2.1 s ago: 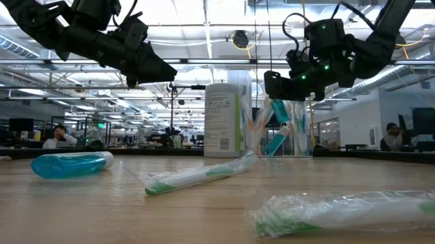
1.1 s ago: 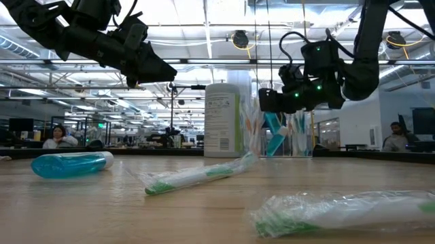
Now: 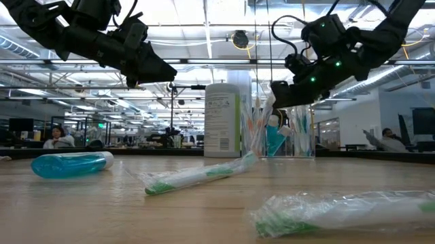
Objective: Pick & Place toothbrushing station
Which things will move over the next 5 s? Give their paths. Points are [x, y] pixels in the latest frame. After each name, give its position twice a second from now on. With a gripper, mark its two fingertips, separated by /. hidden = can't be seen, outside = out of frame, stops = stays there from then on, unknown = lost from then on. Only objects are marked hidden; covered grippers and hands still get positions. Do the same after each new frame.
robot's left gripper: [175, 77]/[177, 72] [175, 77]/[177, 72] [175, 78]/[177, 72] [175, 78]/[177, 72] [175, 78]/[177, 72] [175, 78]/[177, 72] [175, 77]/[177, 72] [175, 76]/[178, 71] [176, 73]/[178, 68] [175, 71]/[176, 64] [160, 63]/[160, 54]
robot's right gripper: [275, 107]/[283, 106] [267, 103]/[271, 104] [269, 104]/[269, 104] [270, 105]/[270, 105] [274, 110]/[274, 110] [275, 115]/[275, 115] [274, 118]/[274, 118] [275, 115]/[275, 115] [286, 105]/[286, 105] [287, 98]/[287, 98] [307, 99]/[307, 99]

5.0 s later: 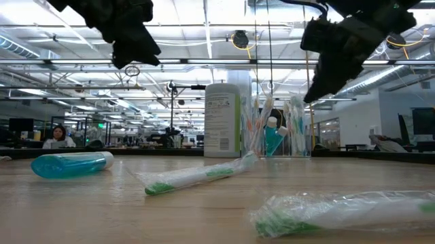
wrapped purple toothbrush: [3, 159] [3, 159] [3, 159] [3, 159] [3, 159] hidden [24, 144] [137, 113] [192, 84] [200, 76] [203, 76]
robot's left gripper: [160, 63]/[160, 54] [114, 76]/[116, 63] [100, 81]/[101, 68] outside outside outside [11, 144]/[11, 143] [152, 95]/[152, 95] [198, 60]/[198, 60] [204, 51]/[204, 51] [204, 49]/[204, 49]
robot's right gripper: [307, 99]/[307, 99] [326, 116]/[326, 116] [330, 119]/[330, 119] [334, 121]/[334, 121] [338, 122]/[338, 122] [332, 123]/[332, 123] [326, 123]/[326, 123] [281, 88]/[281, 88] [239, 52]/[239, 56] [206, 34]/[208, 44] [202, 36]/[203, 38]

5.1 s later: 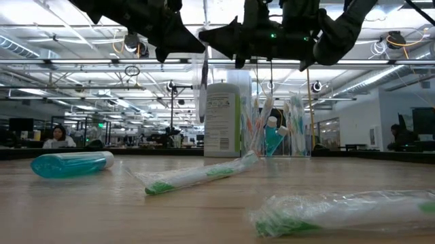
wrapped purple toothbrush: [203, 76] [226, 82] [285, 80] [294, 107] [293, 124] [292, 126] [292, 126] [292, 126] [292, 126] [293, 124] [296, 120]
robot's left gripper: [204, 49]/[204, 49] [201, 58]/[203, 53] [198, 63]/[200, 58] [197, 64]/[200, 59] [198, 63]/[201, 57] [198, 63]/[201, 57] [197, 63]/[201, 58] [193, 67]/[196, 62] [170, 52]/[173, 48] [168, 56]/[171, 52] [168, 56]/[171, 52]
robot's right gripper: [202, 36]/[202, 37] [207, 52]/[207, 53] [274, 46]/[275, 46] [287, 78]/[288, 77] [295, 98]/[297, 98] [297, 99]/[303, 98] [301, 94]/[308, 90] [293, 102]/[294, 98] [301, 127]/[300, 124] [298, 139]/[297, 136] [299, 138]/[299, 138]

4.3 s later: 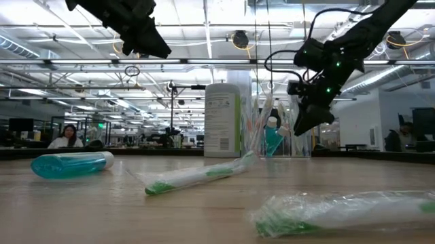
blue mouthwash bottle: [271, 136] [273, 134] [276, 131] [275, 102] [271, 117] [269, 129] stops
blue mouthwash bottle: [275, 141] [279, 139] [283, 136] [284, 109] [281, 125] [279, 138] stops
clear plastic organizer: [279, 135] [281, 133] [284, 131] [284, 109] [283, 122] [281, 134] stops
wrapped purple toothbrush: [292, 126] [295, 122] [298, 118] [305, 97] [307, 105] [306, 113] stops
wrapped green toothbrush: [197, 176] [197, 176] [197, 176] [197, 176] [197, 176] [197, 176] [197, 176] [197, 176] [197, 176] [197, 176] [185, 175]
wrapped orange toothbrush: [260, 126] [262, 122] [265, 117] [264, 94] [262, 100] [260, 110] stops
wrapped teal toothbrush: [300, 125] [303, 123] [306, 120] [311, 98] [313, 107] [311, 115] stops
robot's left gripper: [168, 55]/[171, 51] [168, 56]/[171, 52] [168, 56]/[171, 52] [168, 56]/[171, 52] [168, 56]/[171, 52] [170, 49]/[170, 41] [180, 53]/[181, 41] [194, 79]/[192, 65] [220, 106]/[219, 91] [233, 146]/[238, 140] [241, 162]/[249, 157]
robot's right gripper: [297, 133]/[296, 130] [298, 138]/[298, 137] [299, 135]/[299, 135] [305, 98]/[305, 98] [309, 112]/[309, 112] [308, 128]/[308, 128] [306, 127]/[305, 127] [311, 107]/[307, 108] [315, 64]/[312, 72] [308, 52]/[302, 59] [309, 49]/[302, 56]

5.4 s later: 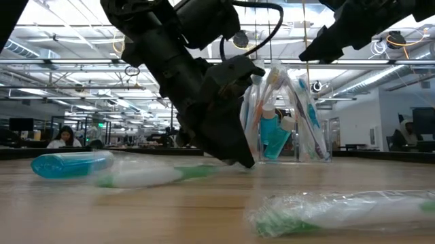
wrapped green toothbrush: [169, 174] [178, 131] [241, 28] [248, 67] [252, 97] [251, 112] [251, 112] [251, 111] [249, 112] [244, 113] [240, 114]
wrapped orange toothbrush: [259, 112] [259, 112] [259, 112] [259, 112] [259, 112] [259, 112] [259, 112] [259, 112] [258, 112] [256, 113] [245, 116]
robot's left gripper: [241, 167]/[247, 163] [248, 122]/[249, 121] outside [261, 31]/[262, 31] [261, 57]/[262, 57] [256, 82]/[257, 82] [241, 71]/[244, 71] [233, 66]/[242, 64] [279, 57]/[282, 53] [287, 69]/[288, 68] [256, 80]/[256, 80]
robot's right gripper: [309, 49]/[302, 56] [309, 49]/[303, 56] [309, 49]/[303, 56] [309, 49]/[303, 57] [309, 50]/[303, 57] [308, 50]/[302, 57] [309, 50]/[302, 57] [308, 50]/[303, 57] [296, 60]/[295, 63] [295, 65]/[295, 65] [295, 65]/[295, 65]

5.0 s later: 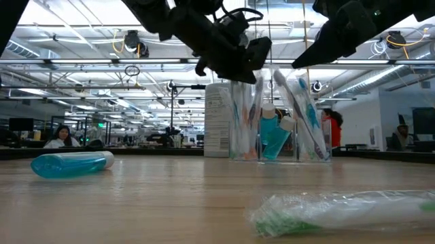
blue mouthwash bottle: [268, 131] [268, 131] [268, 131] [268, 131] [268, 131] [268, 131] [268, 129] [268, 129] [264, 131] [261, 135] [262, 137]
clear plastic organizer: [281, 134] [281, 134] [281, 134] [281, 134] [281, 134] [280, 134] [279, 134] [277, 134] [273, 134] [269, 134] [269, 134]
wrapped purple toothbrush: [299, 115] [299, 115] [304, 116] [312, 116] [312, 116] [310, 116] [309, 116] [308, 116] [304, 116] [300, 116] [300, 116]
robot's left gripper: [256, 80]/[256, 80] [250, 49]/[251, 48] [255, 56]/[256, 56] [255, 62]/[256, 62] [270, 51]/[273, 46] [284, 88]/[287, 89] [266, 107]/[269, 113] [265, 105]/[267, 110] [261, 115]/[263, 116] [256, 121]/[259, 121] [240, 82]/[244, 81]
robot's right gripper: [295, 65]/[295, 65] [285, 68]/[285, 68] [283, 89]/[283, 89] [297, 96]/[297, 96] [296, 94]/[296, 94] [292, 89]/[292, 89] stops

